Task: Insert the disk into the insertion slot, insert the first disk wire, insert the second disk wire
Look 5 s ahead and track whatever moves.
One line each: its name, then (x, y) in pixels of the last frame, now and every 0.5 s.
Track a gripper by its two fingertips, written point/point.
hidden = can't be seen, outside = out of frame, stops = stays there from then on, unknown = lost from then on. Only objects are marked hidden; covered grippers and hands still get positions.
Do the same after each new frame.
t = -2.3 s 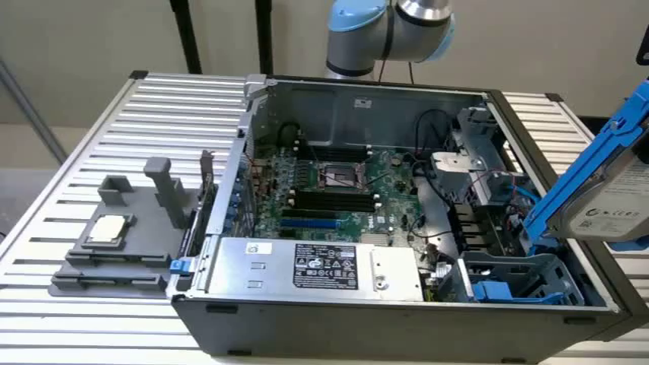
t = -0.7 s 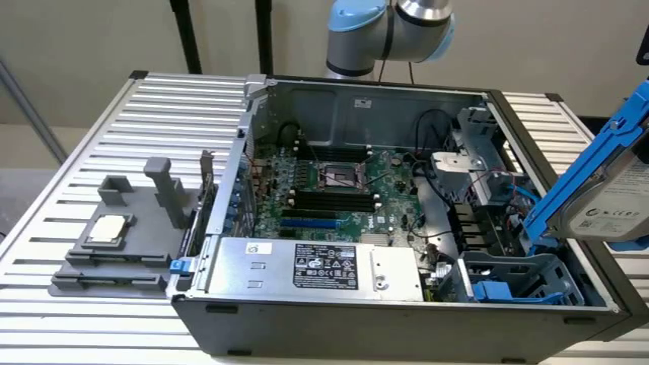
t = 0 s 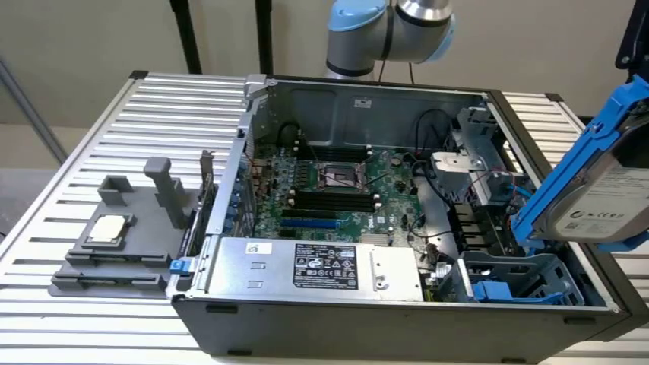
hard disk in blue caddy: (625, 174) (604, 180) (590, 187) (585, 193) (581, 200) (578, 203) (575, 206) (573, 210) (570, 213) (567, 218) (563, 222)
gripper: (612, 140)/(631, 161) (583, 147)/(600, 167) (572, 155)/(588, 176) (565, 163)/(580, 184) (562, 171)/(576, 192) (561, 175)/(575, 195) (558, 176)/(571, 197) (555, 178)/(569, 199) (554, 187)/(567, 208) (554, 196)/(567, 218) (552, 200)/(564, 222)

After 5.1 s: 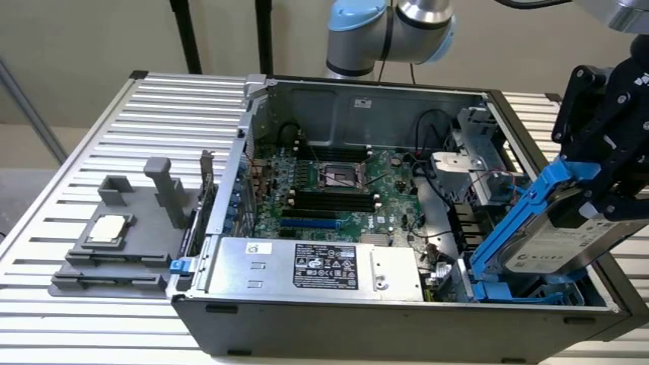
hard disk in blue caddy: (563, 223) (560, 223) (558, 224) (556, 224) (554, 226) (553, 227) (551, 228) (549, 229) (548, 229) stops
gripper: (551, 200)/(564, 222) (548, 200)/(560, 222) (547, 201)/(559, 223) (545, 201)/(557, 223) (545, 203)/(556, 225) (545, 206)/(557, 229) (542, 207)/(554, 229) (540, 207)/(552, 230) (539, 208)/(550, 230) stops

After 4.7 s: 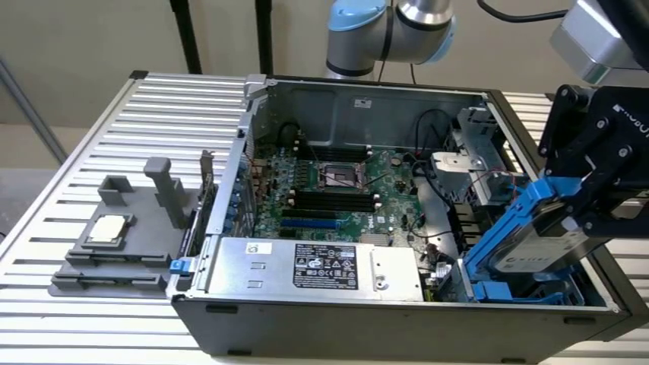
hard disk in blue caddy: (545, 230) (543, 232) (542, 233) (537, 239) (520, 262) (511, 275) stops
gripper: (537, 209)/(548, 231) (535, 210)/(546, 232) (533, 213)/(543, 235) (531, 215)/(541, 236) (529, 215)/(540, 238) (527, 213)/(541, 242) (532, 212)/(547, 240) (539, 208)/(553, 236) (544, 206)/(558, 233) (546, 204)/(560, 230) (550, 207)/(564, 232)

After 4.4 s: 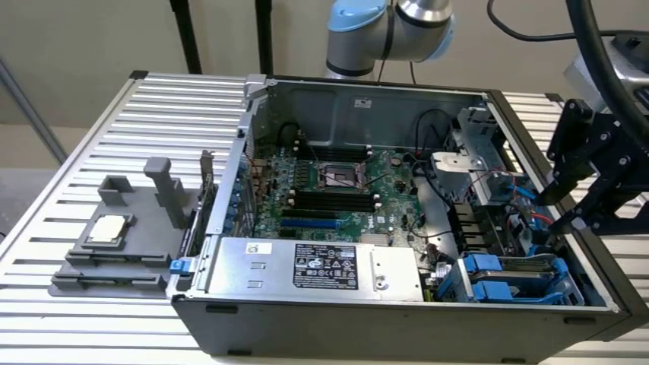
gripper: (546, 205)/(559, 231) (550, 206)/(563, 231) (548, 212)/(561, 237) (545, 219)/(558, 244) (539, 224)/(552, 249) (531, 226)/(545, 252) (524, 220)/(543, 259) (526, 225)/(547, 268) (531, 235)/(554, 280) (539, 241)/(563, 287) (546, 244)/(570, 290)

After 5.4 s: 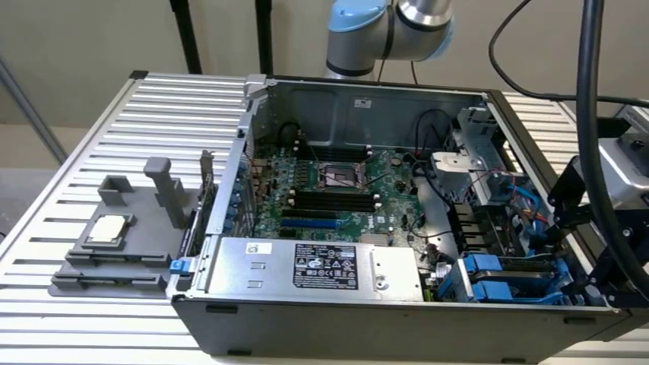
gripper: (548, 246)/(572, 291) (546, 243)/(571, 289) (546, 242)/(569, 284) (549, 242)/(569, 278) (550, 240)/(569, 274) (551, 244)/(567, 271) (552, 249)/(563, 266) (552, 252)/(561, 265) (554, 256)/(558, 261) (549, 254)/(553, 260) (533, 253)/(537, 259)

